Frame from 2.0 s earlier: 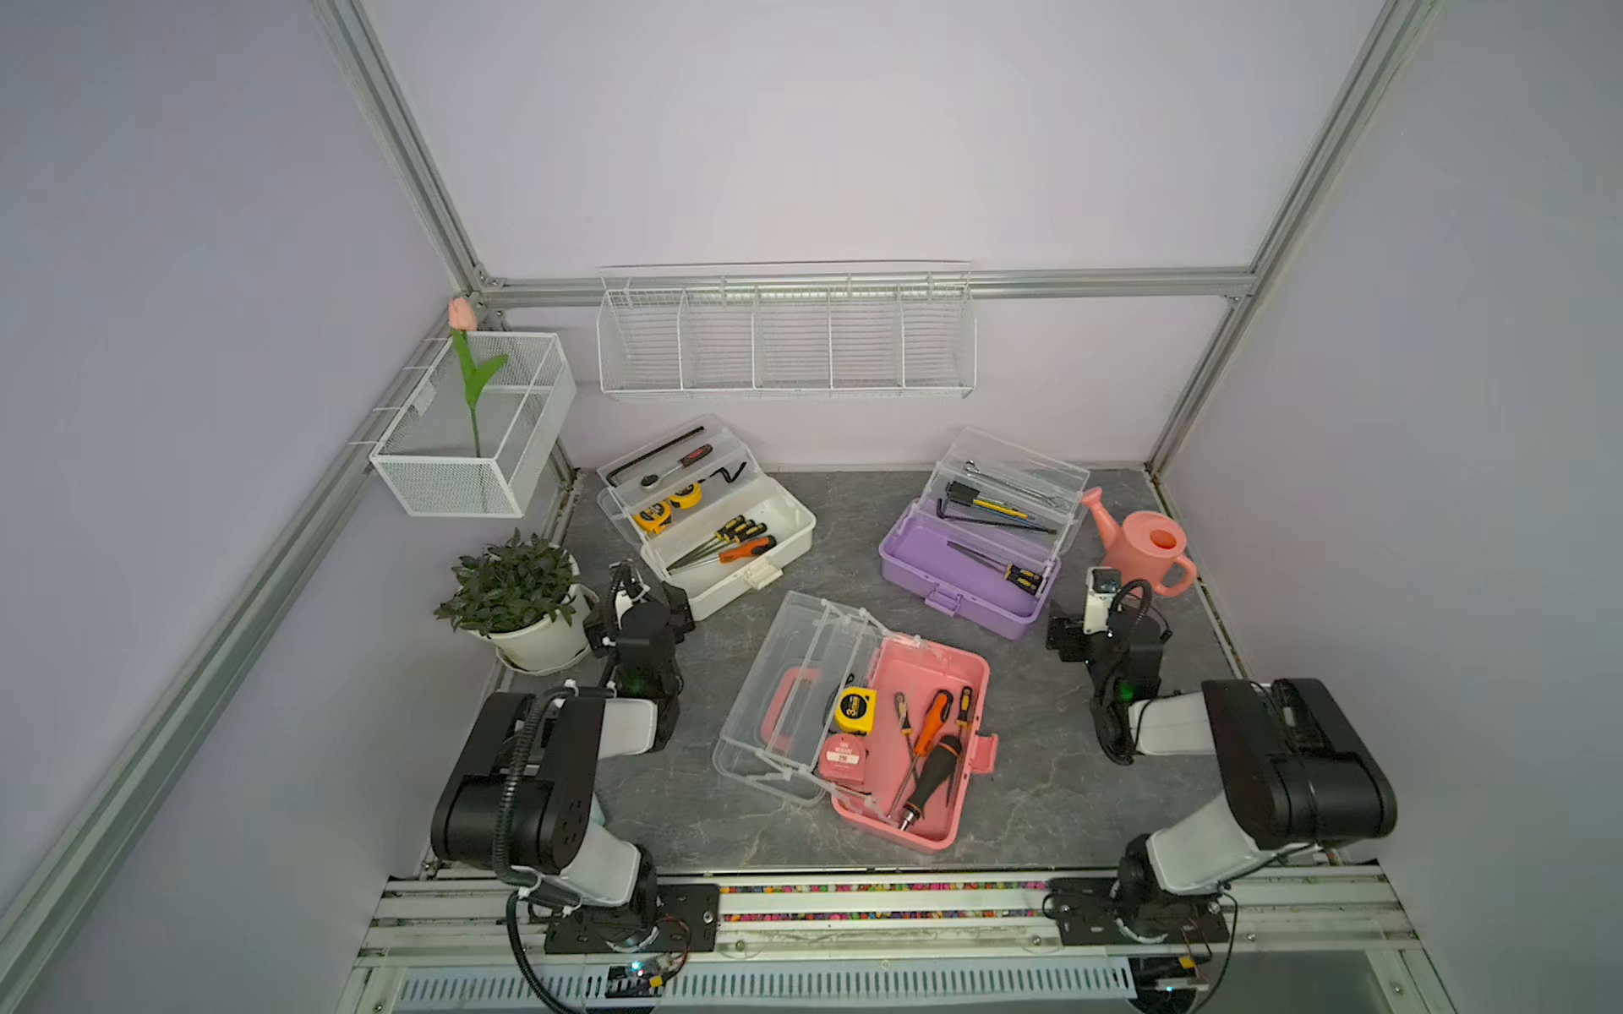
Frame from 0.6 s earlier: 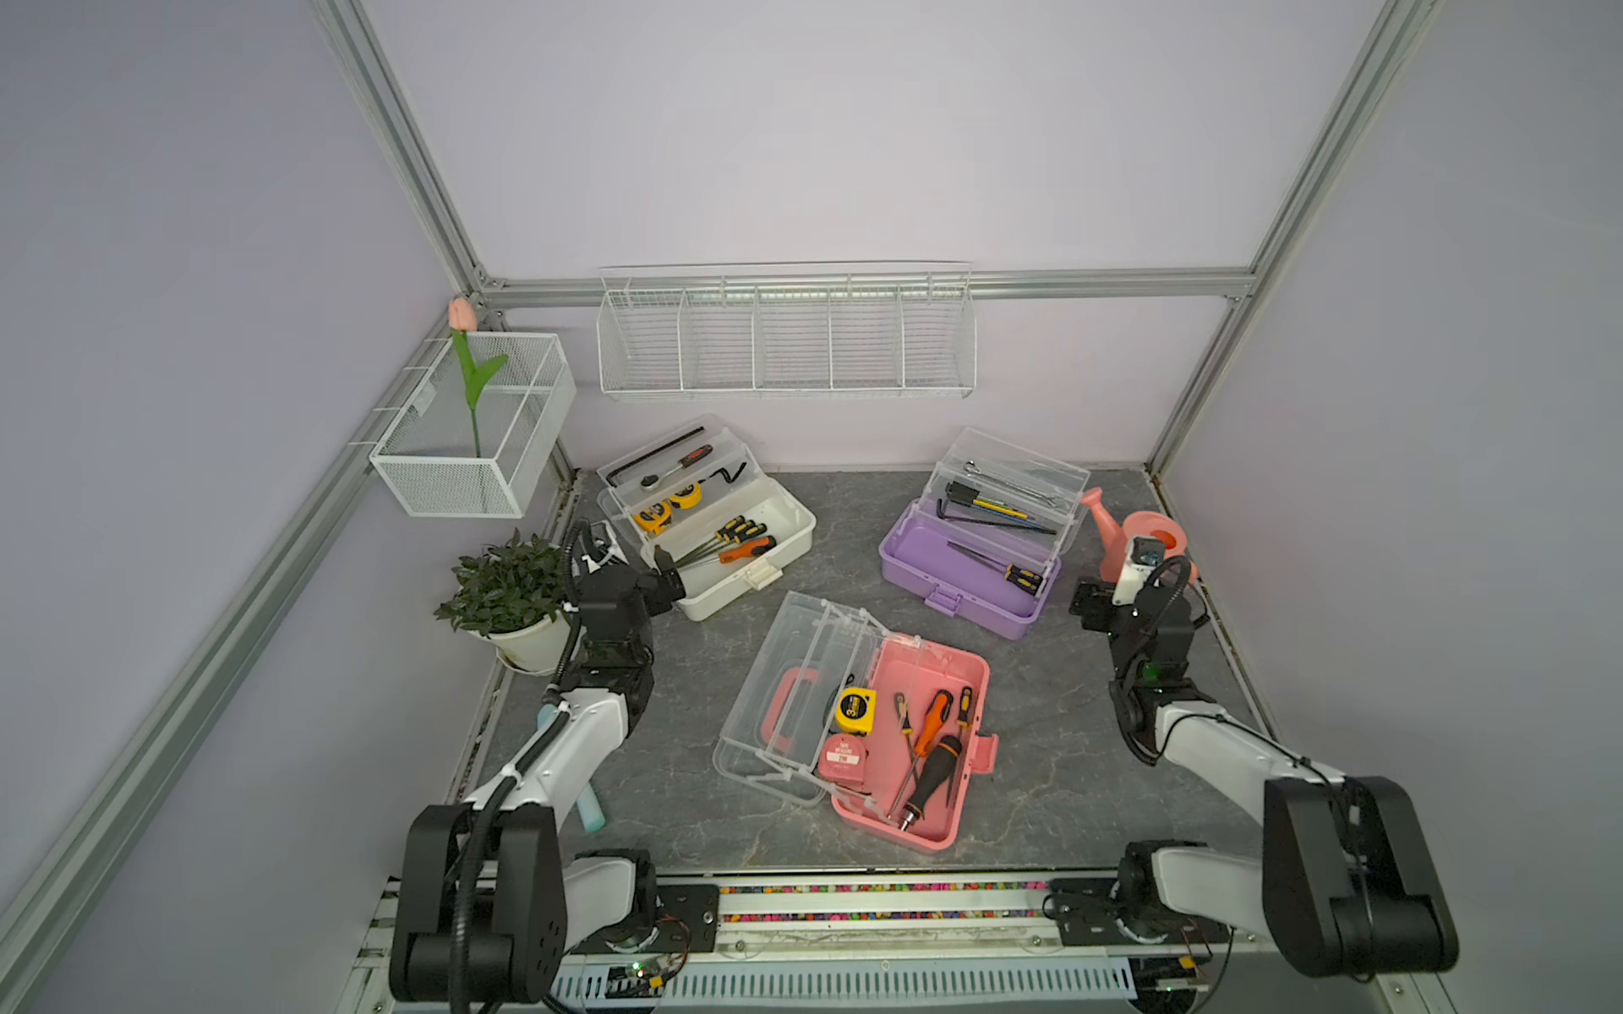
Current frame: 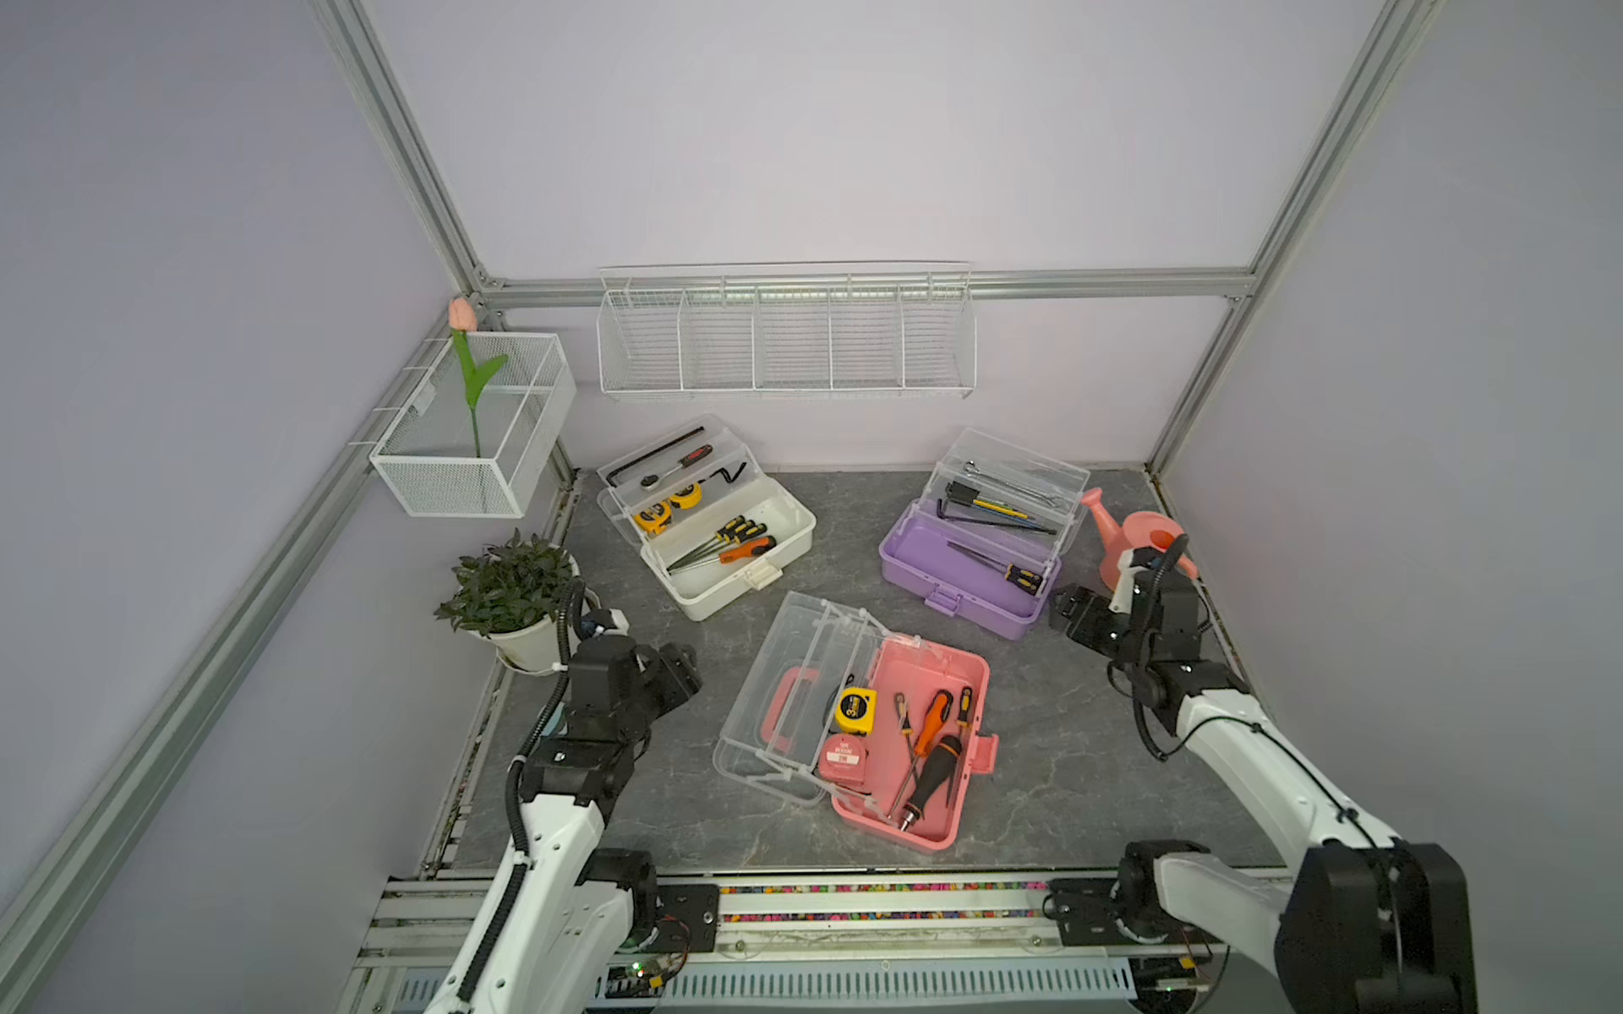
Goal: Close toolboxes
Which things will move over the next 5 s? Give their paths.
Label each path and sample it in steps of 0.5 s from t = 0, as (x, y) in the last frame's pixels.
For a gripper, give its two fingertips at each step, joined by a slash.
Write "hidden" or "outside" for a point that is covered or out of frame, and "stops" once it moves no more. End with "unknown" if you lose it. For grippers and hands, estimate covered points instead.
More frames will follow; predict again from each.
pink toolbox with clear lid: (857, 720) (857, 720) (857, 720) (860, 682) (864, 674) (867, 669) (867, 669) (865, 665) (860, 654) (876, 647) (895, 646)
robot's left gripper: (650, 675)/(690, 650) (669, 698)/(707, 670) (671, 689)/(709, 661) (667, 686)/(707, 659) (704, 718)/(732, 695) (727, 720)/(744, 707) (733, 703)/(745, 695) (740, 706)/(746, 704) (724, 673)/(730, 672) (748, 641)/(755, 641) (803, 624)/(810, 626)
robot's right gripper: (1051, 594)/(1098, 617) (975, 675)/(1005, 687) (972, 679)/(982, 684) (974, 644)/(979, 647) (965, 607)/(988, 619) (969, 592)/(994, 604) (976, 593)/(1003, 604) (992, 621)/(1019, 633) (1002, 659)/(1019, 666) (977, 673)/(992, 679) (974, 674)/(989, 681)

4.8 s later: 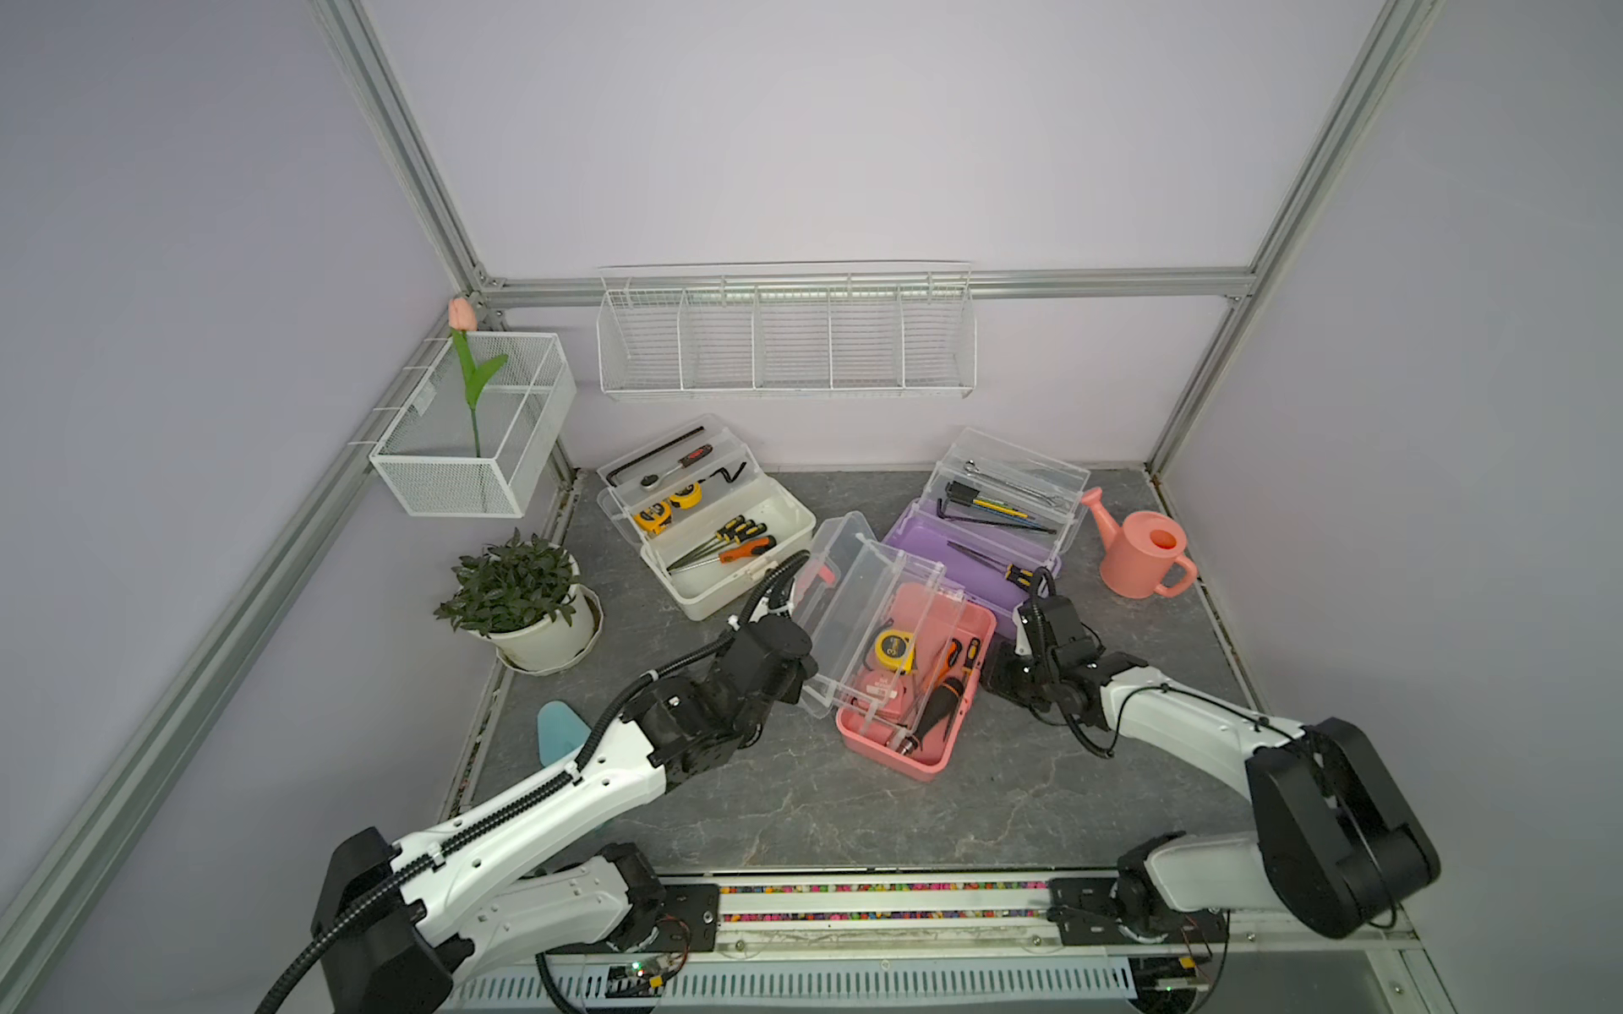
robot's left gripper: (776, 630)/(782, 632) (859, 628)/(867, 632) (919, 688)/(937, 703) (884, 655)/(928, 682) (858, 615)/(909, 632) (879, 619)/(925, 634) (876, 615)/(917, 625) (867, 608)/(908, 616) stops

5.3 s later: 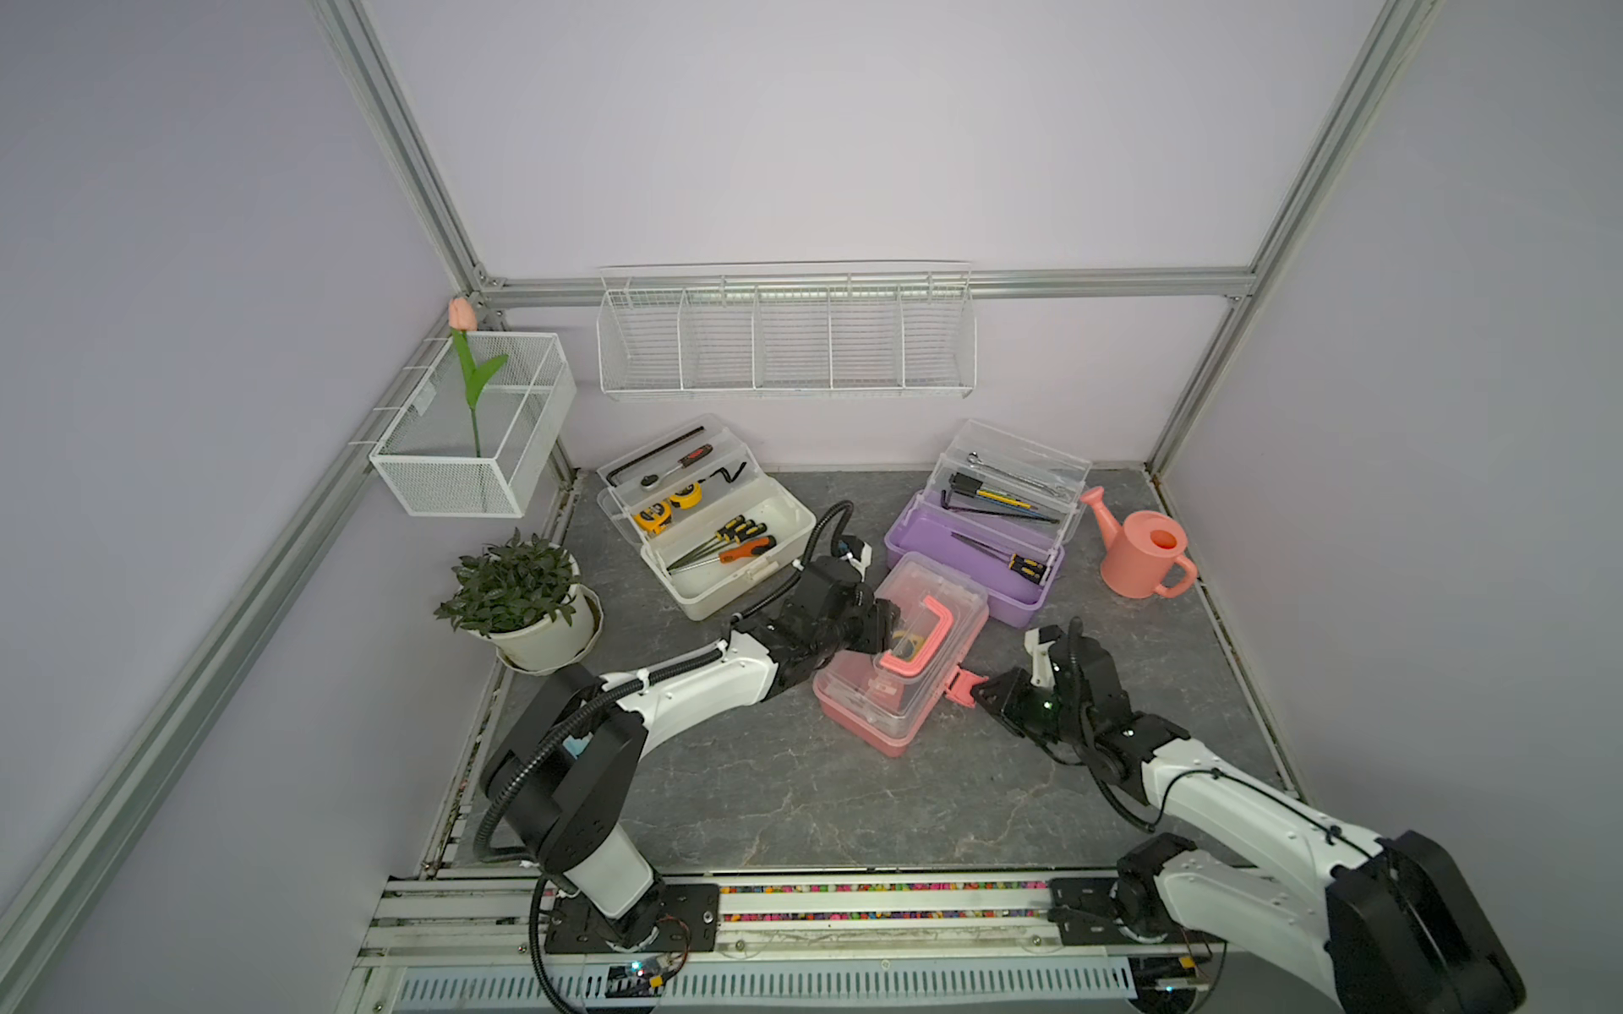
robot's left gripper: (861, 613)/(896, 618) (863, 610)/(899, 615) (864, 610)/(900, 615) (865, 609)/(900, 614) (863, 608)/(901, 614) (864, 609)/(900, 614) (867, 607)/(898, 613) (868, 606)/(897, 611) (865, 600)/(895, 604) (815, 611)/(861, 611) (730, 607)/(787, 588)
robot's right gripper: (972, 690)/(978, 695) (965, 678)/(974, 686) (955, 659)/(965, 667) (952, 663)/(962, 671) (956, 658)/(972, 666) (959, 680)/(969, 686) (951, 667)/(960, 674) (951, 668)/(960, 675) (951, 664)/(961, 672) (977, 651)/(995, 663) (944, 621)/(973, 636)

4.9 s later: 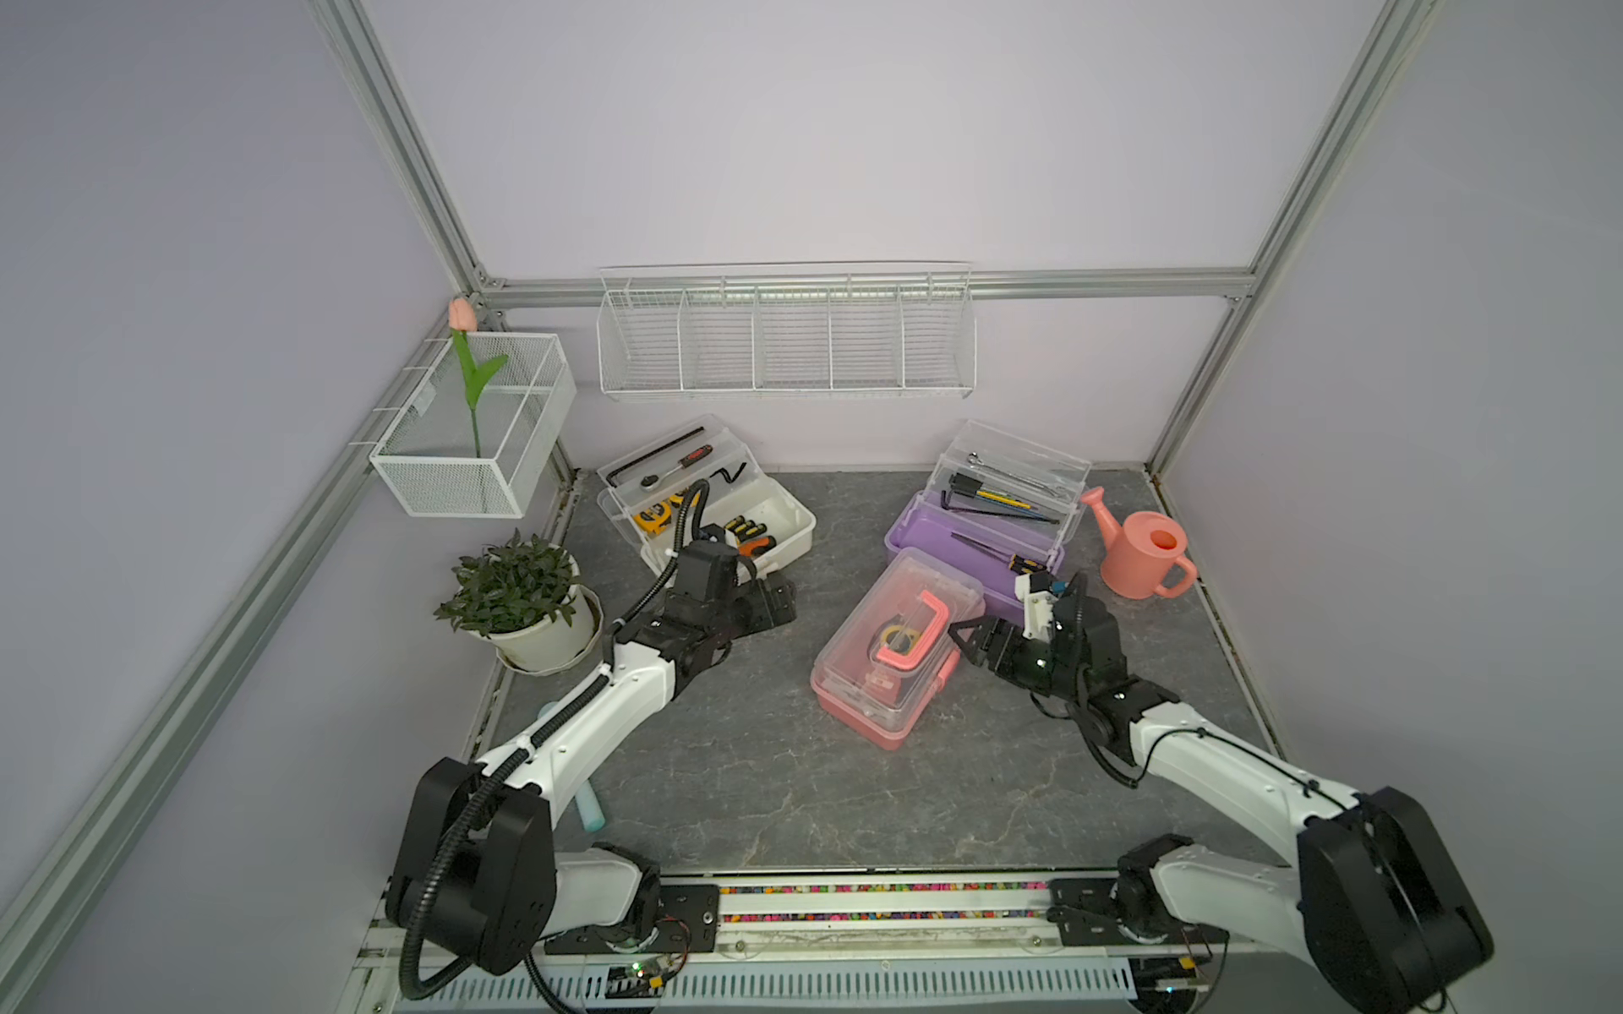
pink toolbox with clear lid: (898, 646) (895, 646) (871, 654) (822, 675) (806, 682) stops
purple toolbox with clear lid: (989, 522) (989, 522) (989, 522) (989, 522) (989, 522) (989, 522) (989, 522) (987, 525) (980, 541) (975, 569) (981, 594)
robot's left gripper: (736, 606)/(792, 588) (723, 604)/(779, 584) (721, 608)/(777, 588) (722, 606)/(778, 584) (737, 602)/(791, 582) (755, 597)/(806, 581) (753, 598)/(805, 582) (748, 598)/(801, 584) (746, 595)/(799, 581) (753, 587)/(804, 573) (773, 558)/(822, 544)
robot's right gripper: (950, 628)/(978, 643) (946, 584)/(988, 600) (922, 574)/(961, 585) (839, 583)/(875, 588) (846, 576)/(886, 579) (917, 543)/(957, 540) (885, 540)/(919, 535) (864, 551)/(890, 546) (873, 591)/(892, 585) (914, 662)/(935, 657) (960, 699)/(983, 694)

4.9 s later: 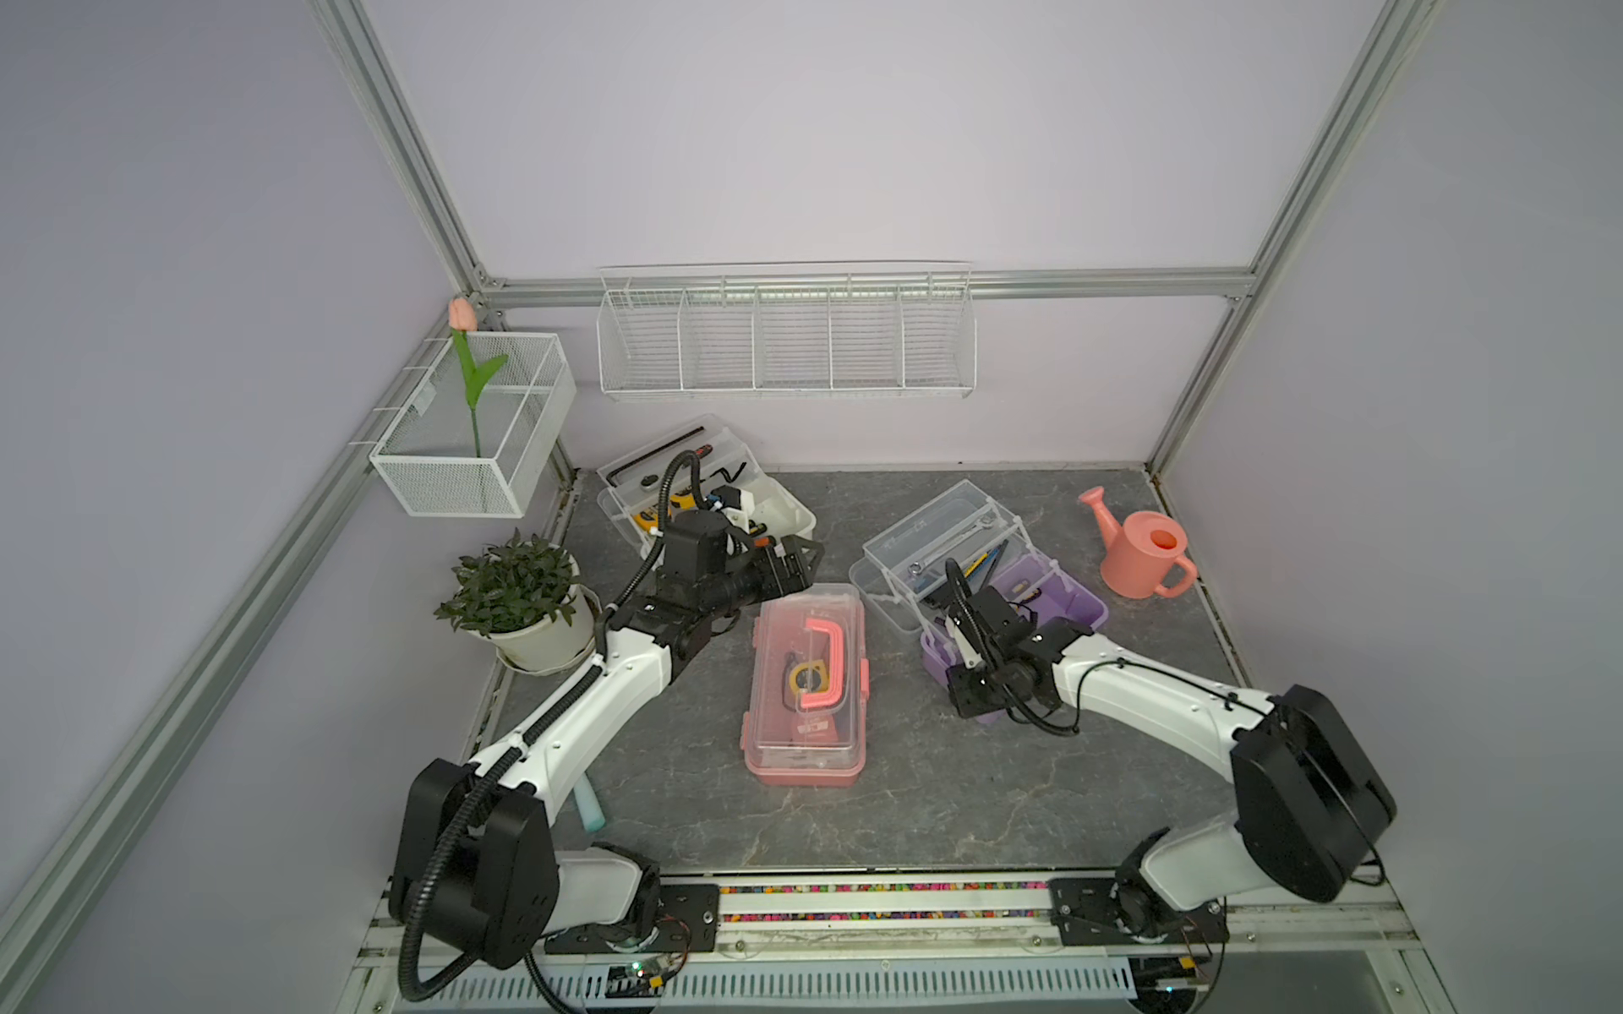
pink toolbox with clear lid: (806, 682) (806, 682) (806, 682) (806, 682) (778, 687) (732, 697) (715, 702) stops
purple toolbox with clear lid: (979, 591) (991, 606) (989, 606) (989, 606) (988, 606) (984, 606) (966, 606) (951, 619) stops
robot's left gripper: (769, 563)/(819, 549) (783, 553)/(832, 538) (872, 591)/(925, 594) (926, 659)/(981, 668) (880, 645)/(937, 647) (809, 648)/(868, 645) (786, 617)/(836, 593) (801, 620)/(834, 602) (821, 629)/(838, 623) stops
robot's right gripper: (953, 699)/(976, 693) (987, 703)/(1016, 698) (1048, 625)/(1092, 639) (1092, 609)/(1124, 633) (1086, 614)/(1107, 630) (1080, 613)/(1099, 624) (1069, 609)/(1078, 613) (1047, 607)/(1061, 610) (1046, 589)/(1079, 596) (1063, 599)/(1097, 610) (1059, 594)/(1091, 606)

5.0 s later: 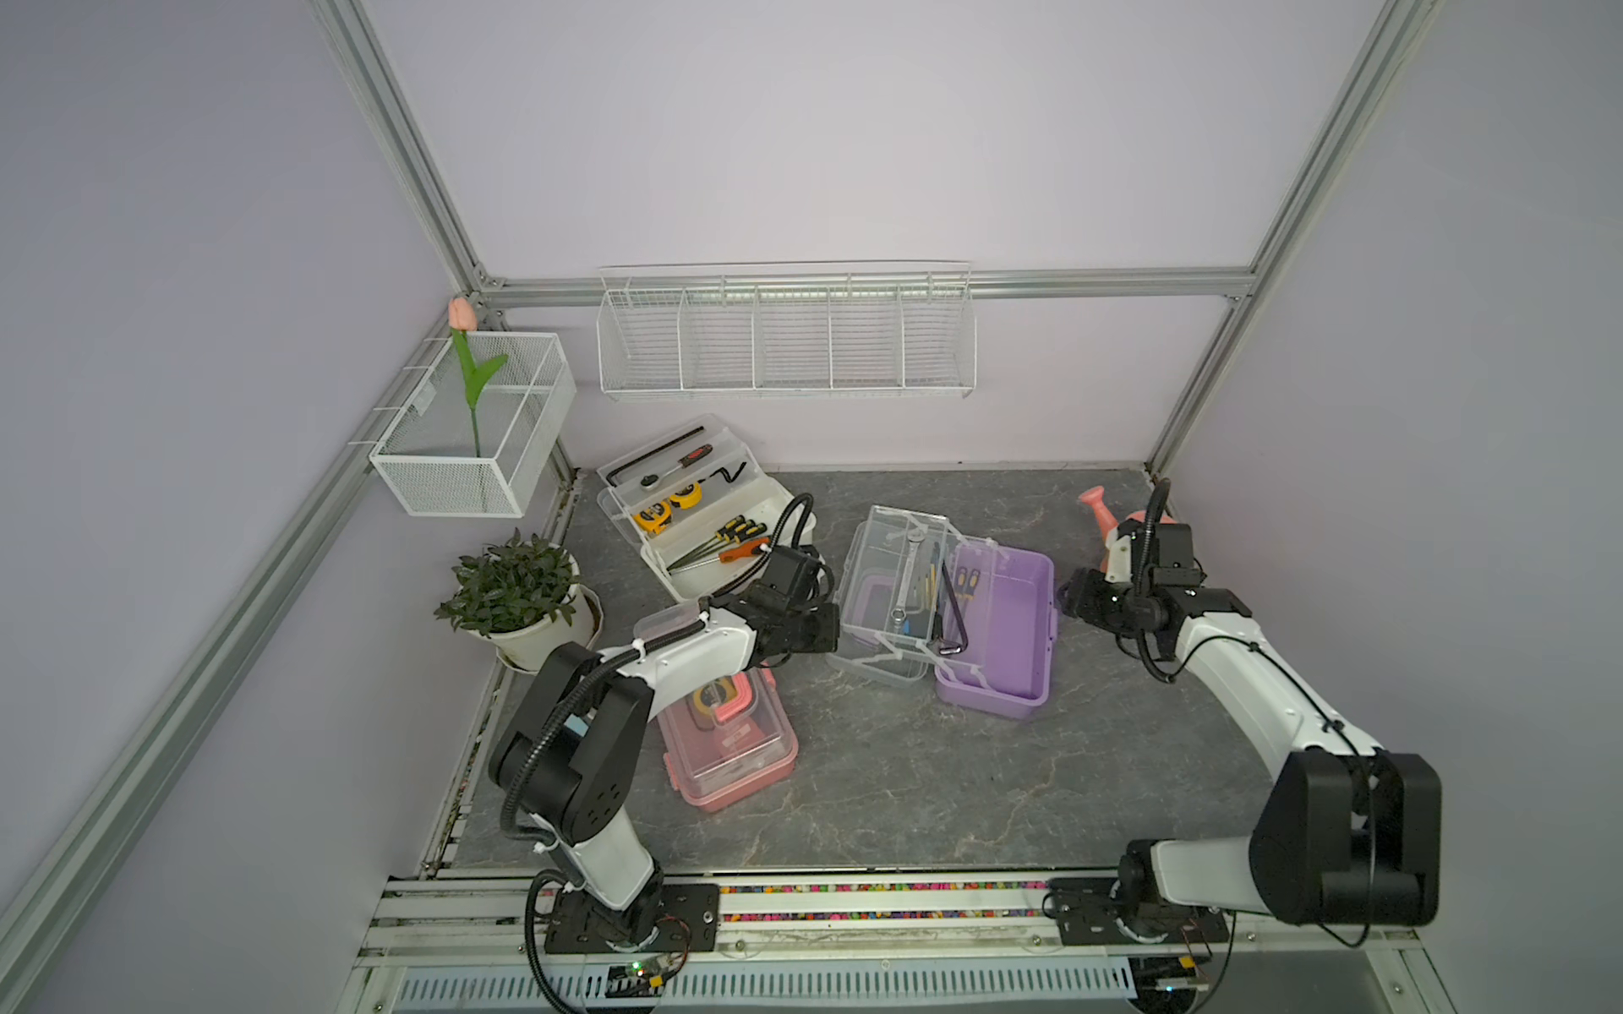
purple toolbox with clear lid: (951, 608) (955, 607) (959, 610) (965, 617) (970, 625) (968, 623) (962, 619) (974, 626) (982, 636) (971, 636) (966, 636)
robot's left gripper: (827, 628)/(831, 628) (821, 595)/(825, 596) (875, 585)/(880, 589) (890, 582)/(896, 586) (894, 583)/(899, 588) (894, 586)/(905, 595) (850, 541)/(910, 565) (821, 533)/(883, 547) (834, 546)/(894, 560) (856, 566)/(912, 582) (870, 571)/(924, 589)
robot's right gripper: (1059, 594)/(1091, 606) (1026, 587)/(1053, 599) (1005, 562)/(1025, 574) (948, 541)/(962, 552) (929, 528)/(937, 538) (919, 533)/(921, 537) (916, 535)/(917, 539) (965, 554)/(967, 558) (996, 577)/(998, 581) (1013, 638)/(1019, 647) (1018, 645)/(1031, 659)

